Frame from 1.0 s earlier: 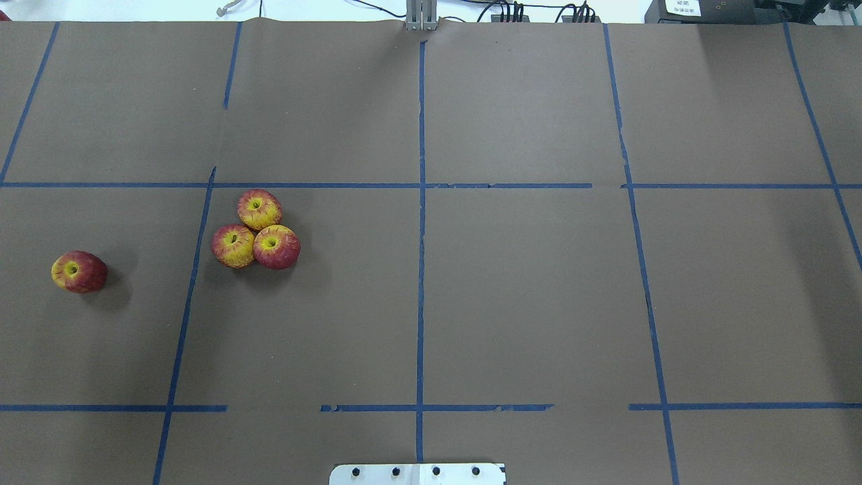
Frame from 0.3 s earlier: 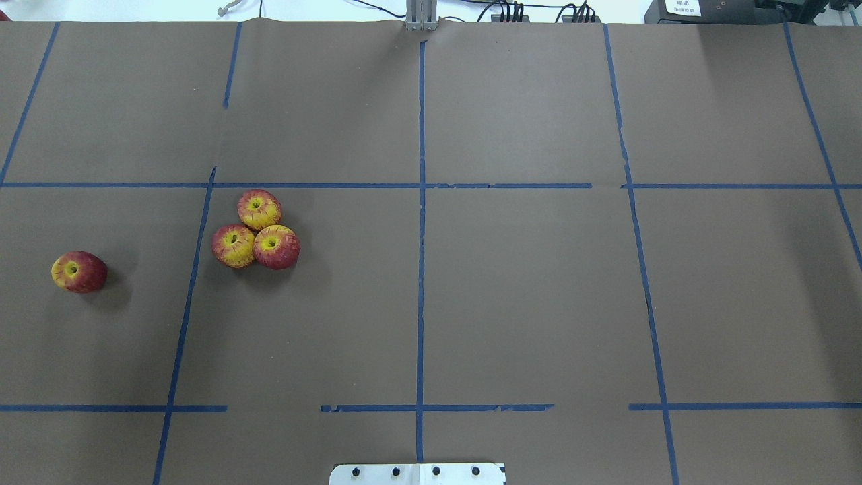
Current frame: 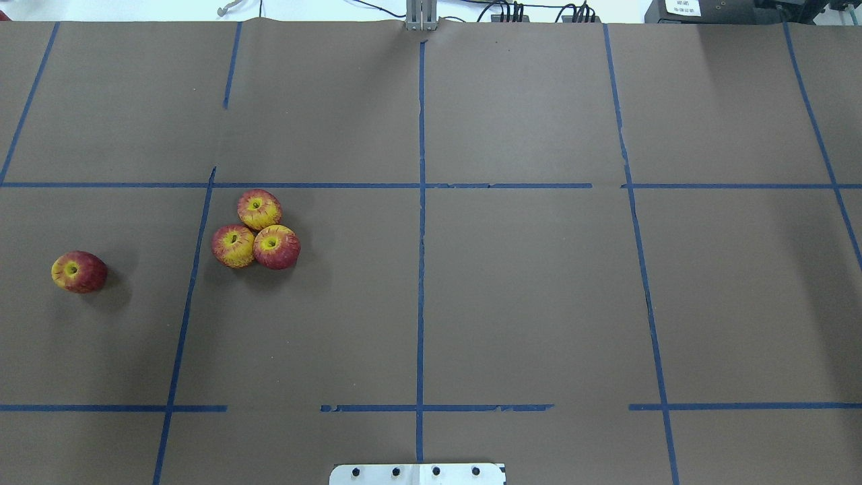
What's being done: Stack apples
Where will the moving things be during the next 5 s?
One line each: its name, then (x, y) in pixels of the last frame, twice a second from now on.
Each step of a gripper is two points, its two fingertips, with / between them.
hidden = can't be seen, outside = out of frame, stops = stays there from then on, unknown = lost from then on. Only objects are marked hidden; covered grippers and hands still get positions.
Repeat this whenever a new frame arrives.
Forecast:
red and yellow apple: (79, 272) (79, 272) (79, 272) (77, 272) (76, 272) (103, 265) (171, 241) (224, 216) (240, 217) (244, 224) (245, 225)
robot's left gripper: outside outside/(19, 213) (35, 240)/(89, 248) (43, 254)/(97, 263) (48, 267)/(98, 276) (72, 264)/(111, 272) (160, 239)/(199, 241) (216, 212)/(255, 210) (225, 222)/(263, 221) (227, 226)/(265, 225) (221, 223)/(271, 223)

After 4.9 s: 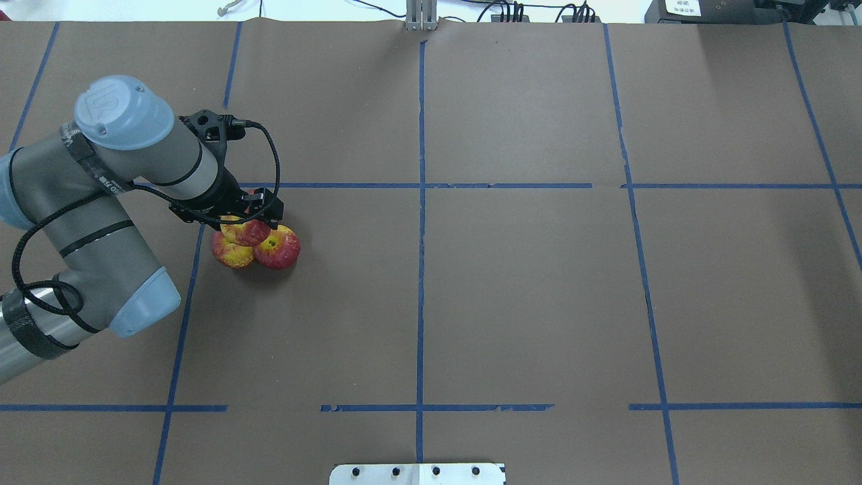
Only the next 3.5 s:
robot's left gripper: (220, 224)/(271, 223) (193, 196)/(246, 195) outside/(53, 172) outside outside outside outside outside

